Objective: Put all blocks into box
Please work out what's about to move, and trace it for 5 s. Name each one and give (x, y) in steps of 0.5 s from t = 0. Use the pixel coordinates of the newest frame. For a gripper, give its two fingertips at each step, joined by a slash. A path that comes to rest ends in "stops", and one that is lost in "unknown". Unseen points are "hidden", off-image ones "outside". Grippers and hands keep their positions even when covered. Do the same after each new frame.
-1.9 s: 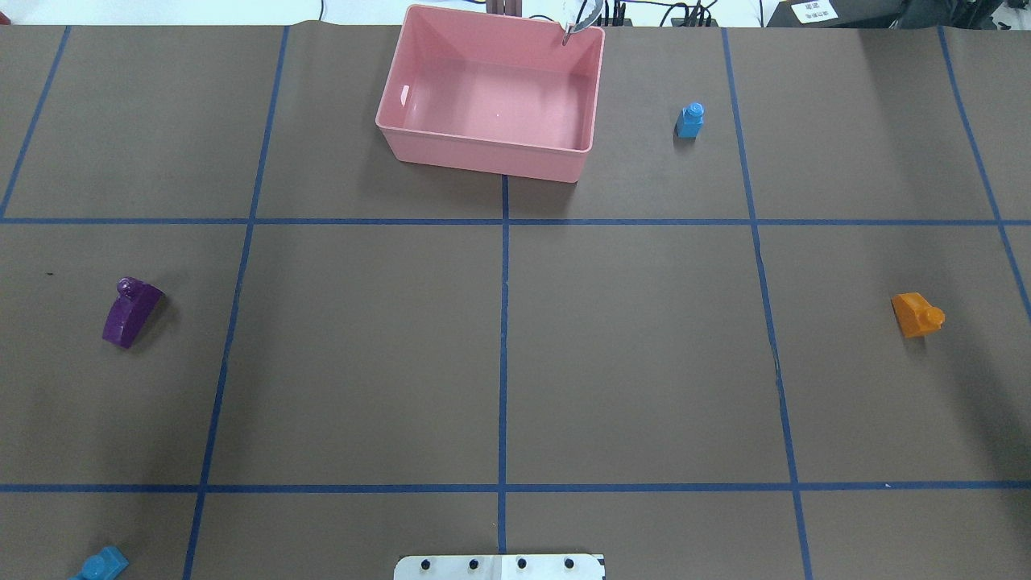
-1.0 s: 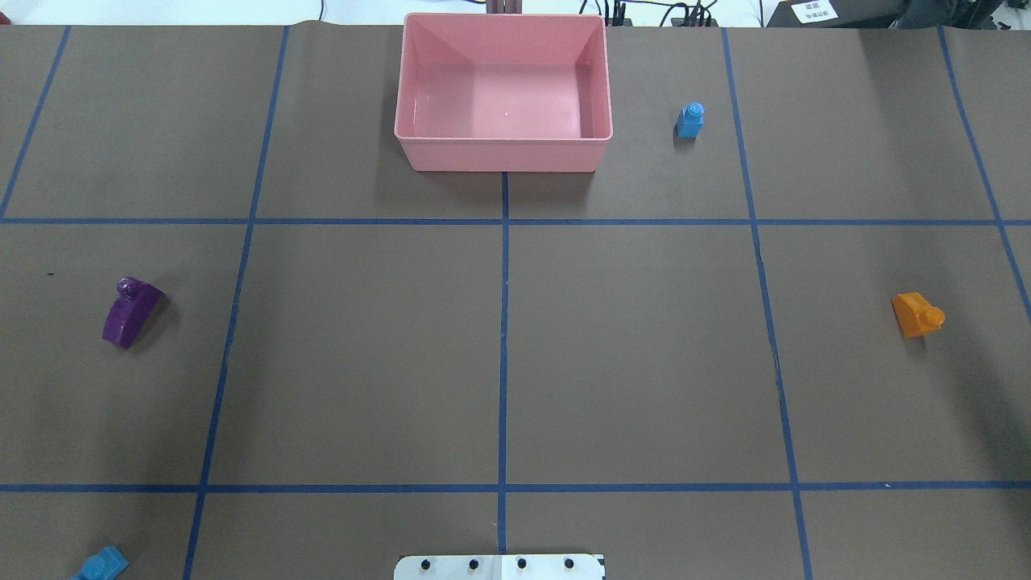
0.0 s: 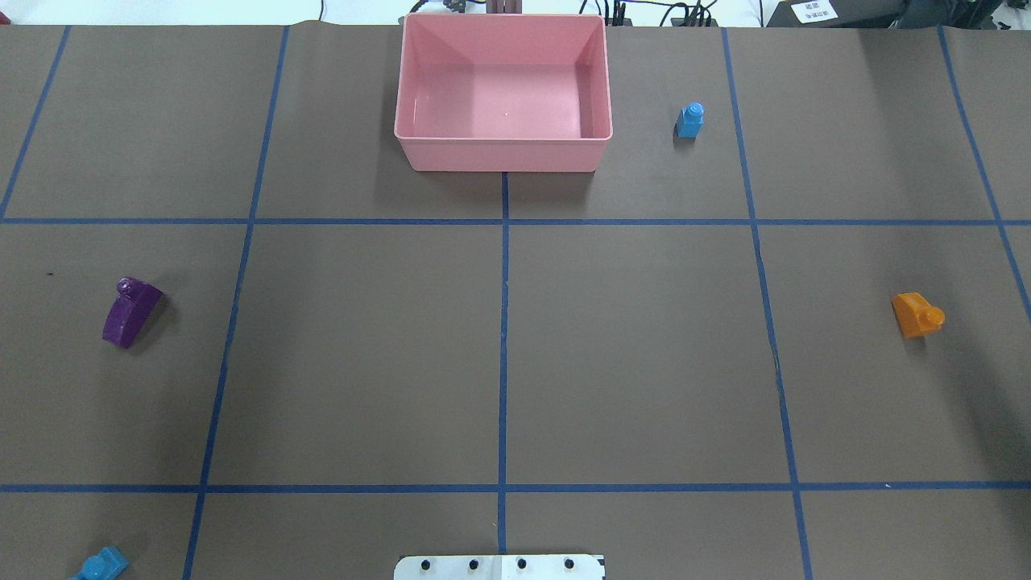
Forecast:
purple block: (131, 313) (131, 313) (131, 313) (129, 310) (196, 286) (299, 220) (384, 156) (448, 115) (477, 112) (478, 122) (483, 122)
orange block: (917, 314) (917, 314) (917, 314) (917, 314) (917, 314) (917, 314) (917, 314) (914, 314) (894, 299) (821, 234) (661, 111)
robot's left gripper: outside (30, 276)/(83, 300) (72, 293)/(121, 317) (101, 295)/(130, 309) (180, 278)/(198, 283) (292, 208)/(313, 204) (376, 136)/(398, 128) (439, 100)/(461, 92) (459, 97)/(481, 90) (424, 108)/(480, 89) (283, 182)/(340, 162)
robot's right gripper: outside outside (1020, 271)/outside (1012, 276)/outside (956, 262)/(1007, 247) (910, 288)/(964, 278) (902, 305)/(956, 297) (891, 319)/(942, 310) (892, 311)/(911, 308) (791, 218)/(812, 217) (624, 77)/(646, 84)

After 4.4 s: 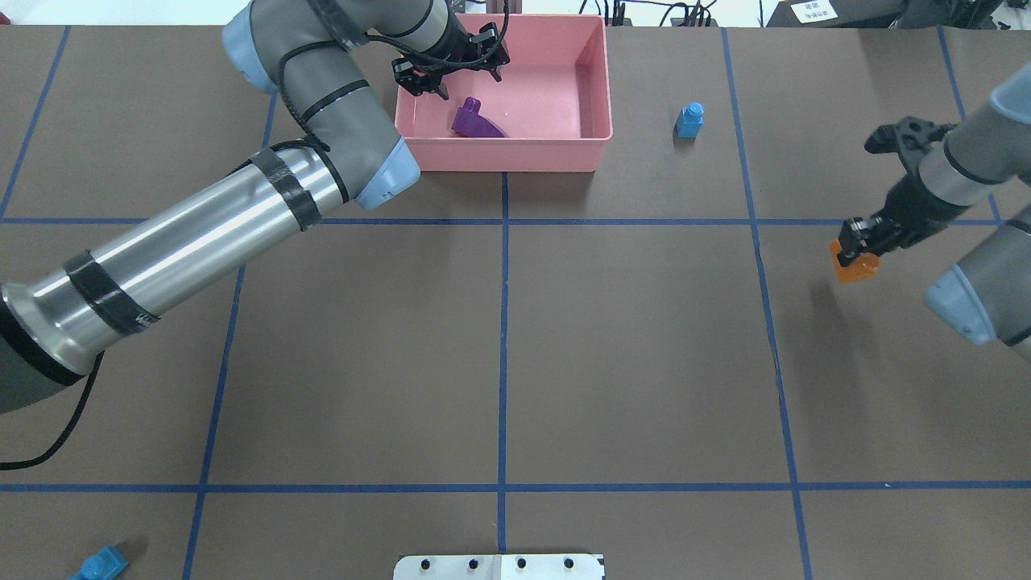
orange block: (854, 259) (694, 136) (589, 68) (582, 103) (578, 122) stops
long blue block: (98, 570) (98, 570) (98, 570) (98, 570) (98, 570) (98, 570) (98, 570) (100, 571) (110, 563) (162, 500) (254, 384)
robot's left gripper: (440, 99)/(489, 83) (315, 166)/(371, 146) (192, 238)/(252, 220) (114, 349)/(178, 353) (81, 480)/(141, 505) (41, 553)/outside (24, 576)/outside outside outside (134, 518)/(156, 527) (255, 378)/(280, 382)
robot's right gripper: (822, 246)/(842, 245) (659, 101)/(681, 107) (536, 54)/(555, 65) (498, 55)/(534, 77) (501, 36)/(554, 69) (522, 10)/(575, 46) (733, 64)/(783, 95) (904, 213)/(957, 231) outside outside outside

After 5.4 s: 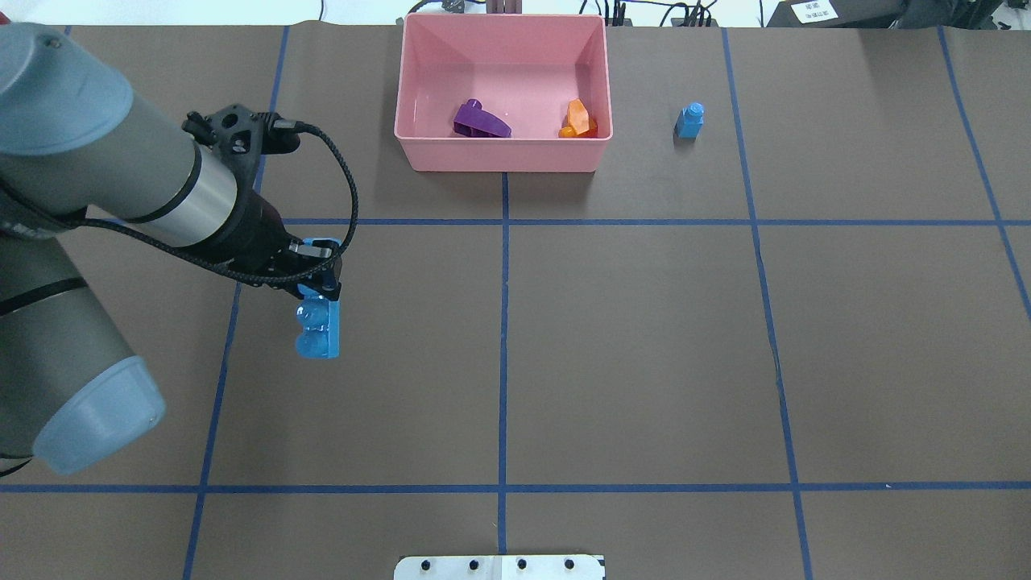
long blue block: (319, 301) (372, 215) (426, 130) (446, 87) (444, 41) (433, 42) (429, 93) stops
green block: hidden hidden hidden hidden hidden hidden (1025, 343) (877, 165) (682, 64) (611, 92) (540, 119)
robot's left gripper: (311, 283)/(338, 284) (391, 150)/(418, 147) (419, 104)/(444, 99) (432, 79)/(457, 73) (429, 24)/(452, 17) (416, 14)/(438, 8) (421, 34)/(476, 21) (404, 32)/(466, 15) (256, 39)/(325, 42) (52, 62)/(126, 77) outside/(11, 118)
robot's right gripper: outside outside outside outside outside outside outside (866, 155)/(884, 160) (670, 58)/(692, 65) (545, 64)/(567, 72) (521, 98)/(543, 106)

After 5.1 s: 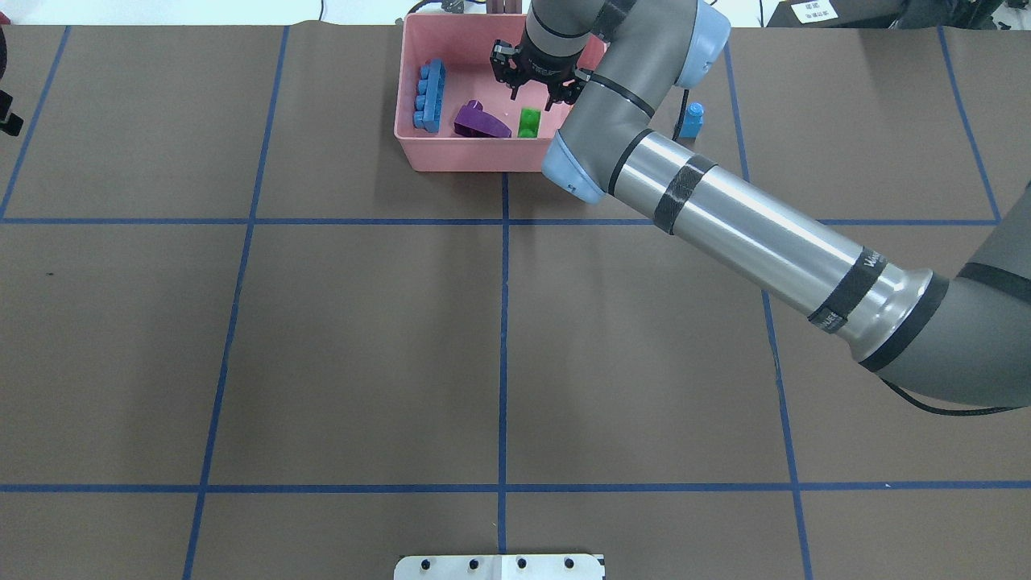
small blue block: (689, 121) (689, 121) (689, 121) (689, 121) (689, 121) (689, 121) hidden hidden hidden (536, 73) (538, 118)
robot's left gripper: outside/(3, 125) outside outside outside outside outside outside outside outside outside outside
robot's right gripper: (518, 93)/(546, 103) (587, 31)/(646, 51) (670, 104)/(725, 111) (670, 137)/(721, 138) (657, 134)/(708, 132) (661, 130)/(708, 127) (679, 113)/(698, 112) outside (544, 8)/(567, 14) (523, 39)/(578, 55) (686, 89)/(756, 96)

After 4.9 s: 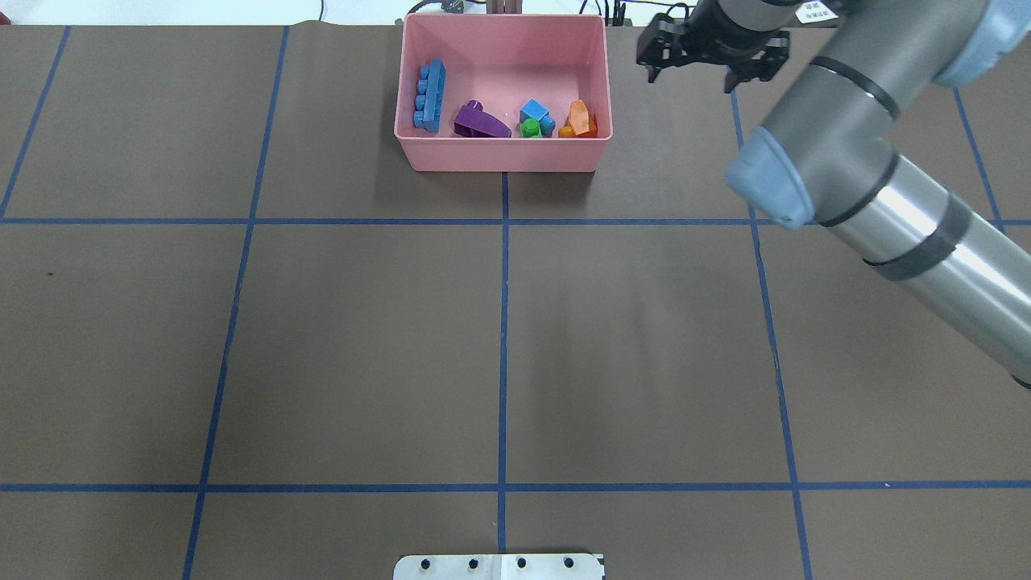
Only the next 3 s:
robot's right gripper: (660, 80)/(729, 89) (947, 160)/(1023, 156) outside outside outside stops

